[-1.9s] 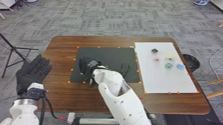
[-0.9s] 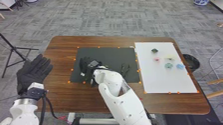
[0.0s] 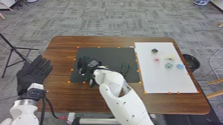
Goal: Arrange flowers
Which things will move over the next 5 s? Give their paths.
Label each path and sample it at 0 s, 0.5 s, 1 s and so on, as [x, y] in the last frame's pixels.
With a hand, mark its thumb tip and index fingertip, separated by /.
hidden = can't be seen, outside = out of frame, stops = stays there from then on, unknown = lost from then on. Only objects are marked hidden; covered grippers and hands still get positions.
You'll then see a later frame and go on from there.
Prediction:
teal flower: [169, 66] [169, 66] [169, 66] hidden hidden hidden [161, 63] [141, 54] [115, 47] [98, 51] [93, 58]
left hand: [26, 62]/[40, 55] [26, 62]/[40, 56] [29, 60]/[44, 54] [37, 52]/[50, 46] [44, 44]/[56, 37] [47, 42]/[60, 36] [45, 45]/[58, 39] [35, 51]/[49, 45] [28, 57]/[42, 50] [28, 58]/[43, 50] [29, 55]/[43, 48]
right hand: [82, 73]/[79, 69] [80, 77]/[76, 73] [97, 58]/[91, 50] [128, 63]/[125, 54] [160, 67]/[158, 58] [168, 69]/[168, 62] [161, 66]/[161, 61] [142, 56]/[141, 52] [118, 50]/[116, 45] [101, 55]/[98, 50] [95, 61]/[93, 57]

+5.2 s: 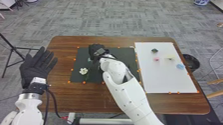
teal flower: [92, 59] [92, 62] [92, 64] [92, 66] [92, 67] stops
light blue flower: [180, 66] [180, 66] [180, 66] [180, 66] [180, 66] hidden hidden hidden hidden hidden [172, 65]
left hand: [28, 54]/[43, 47] [28, 54]/[43, 46] [28, 53]/[42, 45] [26, 53]/[40, 45] [25, 53]/[40, 45] [27, 52]/[42, 44] [31, 49]/[45, 41] [34, 46]/[49, 39] [36, 46]/[51, 39] [37, 45]/[52, 39] [35, 46]/[50, 39]
right hand: [94, 62]/[91, 58] [94, 65]/[92, 61] [93, 67]/[91, 62] [93, 67]/[90, 62] [91, 65]/[89, 60] [108, 63]/[108, 60] [137, 64]/[139, 60] [166, 65]/[171, 60] [176, 68]/[181, 64] [178, 72]/[181, 67] [172, 69]/[171, 65]

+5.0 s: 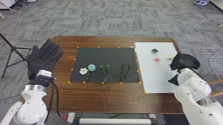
light blue flower: [172, 65] [124, 48] [114, 55] [104, 62] [102, 65] [101, 67] [100, 69] stops
left hand: [35, 46]/[50, 39] [38, 53]/[52, 47] [38, 54]/[52, 48] [39, 54]/[53, 48] [39, 53]/[53, 47] [36, 54]/[50, 47] [35, 57]/[49, 50] [34, 57]/[48, 50] [32, 57]/[47, 50] [33, 57]/[47, 50] [29, 59]/[46, 51]
right hand: [172, 69]/[171, 65] [125, 50]/[125, 45] [116, 57]/[115, 53] [106, 64]/[104, 60] [104, 67]/[101, 63] [104, 68]/[101, 64] [112, 68]/[109, 63] [132, 63]/[130, 59] [152, 59]/[151, 55] [157, 62]/[156, 58] [152, 62]/[150, 58]

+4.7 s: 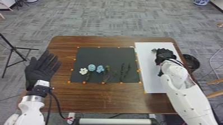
pink flower: hidden hidden [119, 59] [115, 64] [113, 68] stops
left hand: [33, 57]/[48, 50] [27, 60]/[45, 52] [24, 61]/[45, 55] [29, 58]/[49, 52] [30, 57]/[50, 51] [31, 57]/[50, 51] [33, 57]/[50, 51] [34, 59]/[50, 52] [34, 59]/[50, 53] [34, 59]/[49, 53] [33, 60]/[48, 53]
right hand: [157, 64]/[156, 60] [144, 62]/[142, 57] [120, 62]/[117, 57] [116, 66]/[113, 62] [113, 69]/[111, 65] [114, 68]/[113, 63] [132, 56]/[133, 49] [165, 54]/[166, 46] [170, 58]/[169, 53] [168, 59]/[167, 55] [167, 60]/[165, 56]

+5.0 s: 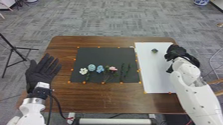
large cream flower: hidden [172, 59] [172, 59] [175, 59] [169, 57] [151, 58] [133, 60] [128, 61] [127, 63] stops
left hand: [33, 60]/[48, 53] [32, 60]/[48, 54] [33, 60]/[48, 54] [32, 60]/[47, 53] [32, 60]/[47, 53] [36, 54]/[51, 49] [41, 49]/[56, 44] stops
right hand: [167, 60]/[165, 56] [170, 58]/[173, 51] [174, 62]/[174, 57] [174, 64]/[175, 59] [170, 63]/[170, 57] [153, 63]/[152, 57] [136, 62]/[134, 57] [131, 63]/[128, 58] [130, 65]/[128, 59] [132, 56]/[133, 50] [140, 55]/[140, 49]

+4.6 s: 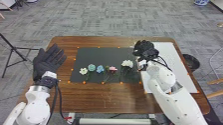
dark blue-green flower: hidden hidden hidden hidden hidden [142, 59] [135, 65] [133, 69] [132, 72] [132, 75] [132, 75]
left hand: [41, 49]/[56, 44] [43, 48]/[57, 43] [44, 48]/[59, 43] [44, 48]/[59, 42] [41, 48]/[57, 43] [39, 48]/[54, 43] [38, 48]/[54, 43] [38, 48]/[54, 43] [38, 48]/[54, 43] [38, 48]/[54, 43] [33, 47]/[52, 42]
right hand: [133, 53]/[134, 47] [142, 55]/[142, 49] [150, 56]/[149, 52] [153, 58]/[152, 54] [147, 59]/[147, 55] [141, 61]/[143, 56] [135, 67]/[134, 62] [133, 71]/[132, 66] [130, 72]/[132, 67] [127, 72]/[132, 66] [145, 65]/[140, 52]

